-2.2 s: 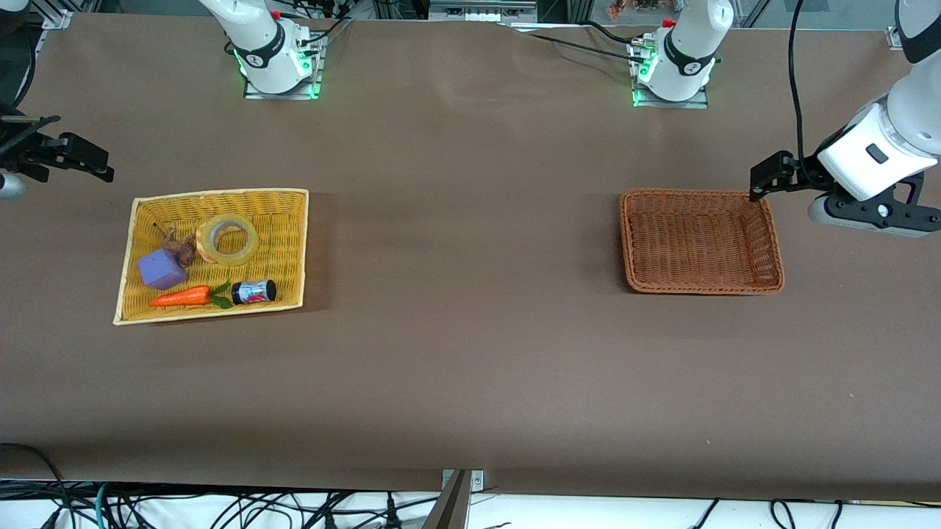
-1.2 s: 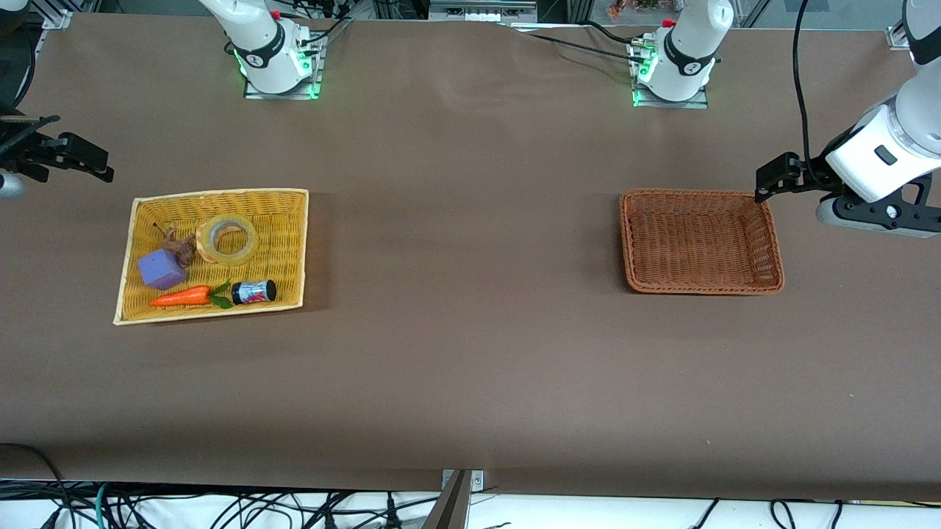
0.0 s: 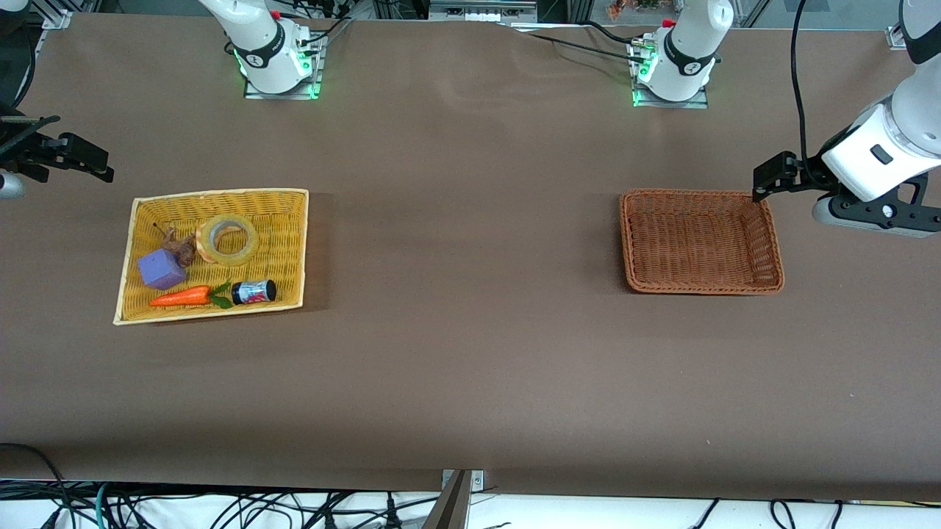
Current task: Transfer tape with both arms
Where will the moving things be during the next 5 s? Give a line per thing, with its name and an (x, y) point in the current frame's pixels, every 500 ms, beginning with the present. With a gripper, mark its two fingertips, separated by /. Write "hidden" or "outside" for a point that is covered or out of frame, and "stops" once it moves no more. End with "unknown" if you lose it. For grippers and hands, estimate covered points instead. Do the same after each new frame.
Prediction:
robot's right gripper: (49, 177)/(108, 177) (49, 177)/(109, 177) (67, 189)/(123, 188) (104, 213)/(154, 212) (160, 241)/(203, 239) (185, 242)/(226, 238) (190, 242)/(230, 236) (190, 245)/(229, 237) (198, 245)/(221, 241) (204, 246)/(214, 244) (197, 251)/(207, 248)

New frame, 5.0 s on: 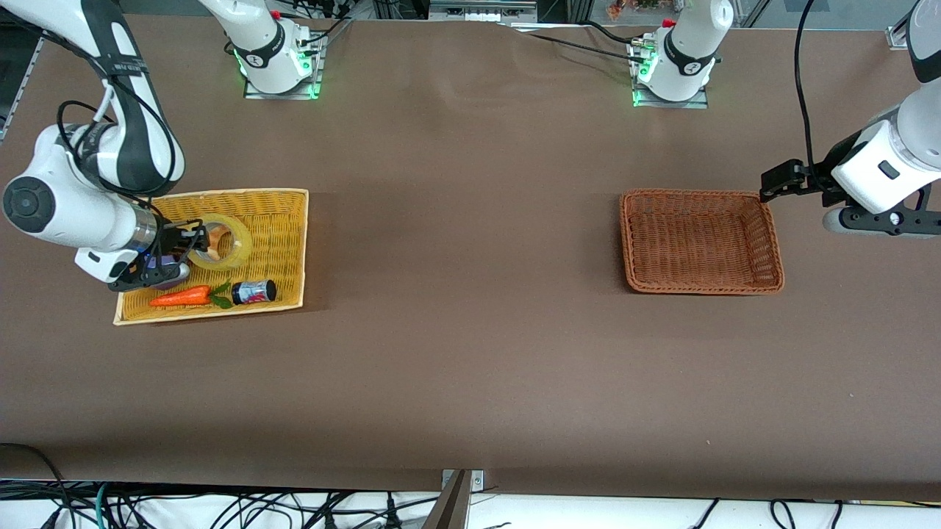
yellow tape roll: (221, 242) (303, 242) (408, 229) (440, 241) (471, 252) (476, 256) stops
robot's left gripper: (764, 196)/(821, 200) (758, 195)/(816, 200) (758, 193)/(815, 197) (739, 194)/(793, 200) (694, 203)/(741, 209) (598, 220)/(641, 220) (559, 234)/(598, 231) (510, 231)/(548, 231) (480, 234)/(516, 229) (482, 242)/(507, 239) (493, 244)/(502, 242)
robot's right gripper: (195, 250)/(205, 247) (273, 244)/(284, 244) (379, 224)/(390, 226) (450, 238)/(460, 241) (452, 248)/(461, 250) (455, 254)/(464, 256) (444, 256)/(475, 263) (363, 270)/(408, 275) (231, 270)/(281, 270) (145, 262)/(197, 261) (93, 222)/(152, 223)

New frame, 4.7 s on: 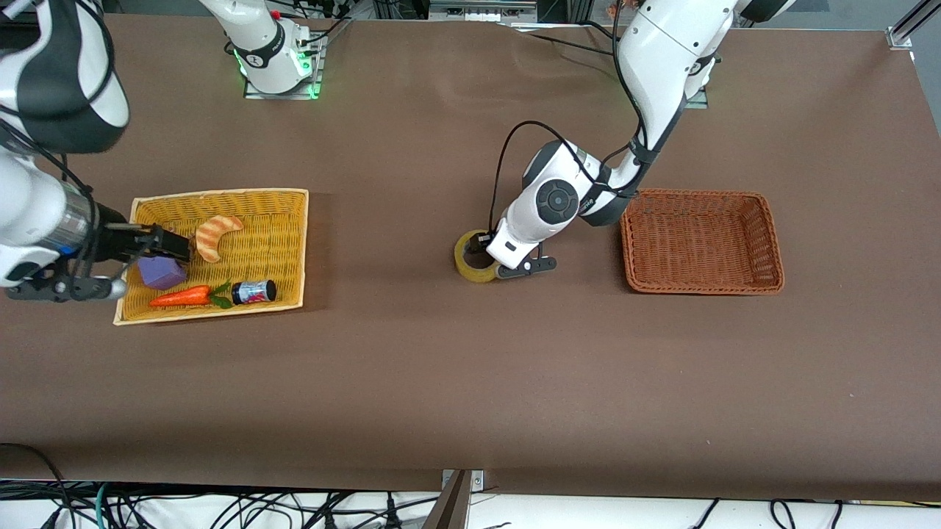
yellow tape roll: (478, 256) (479, 254) (544, 250) (609, 246) (670, 240) (670, 248) stops
robot's left gripper: (487, 243)/(502, 241) (493, 245)/(502, 243) (500, 259)/(509, 257) (587, 248)/(597, 249) (694, 238)/(704, 241) (694, 248)/(703, 251) (682, 251)/(701, 259) (687, 230)/(727, 245) (731, 196)/(783, 212) (766, 168)/(827, 178) (758, 191)/(817, 199)
robot's right gripper: (131, 257)/(184, 256) (66, 196)/(126, 200) (34, 182)/(95, 181) (39, 186)/(100, 186) (39, 195)/(99, 194) stops

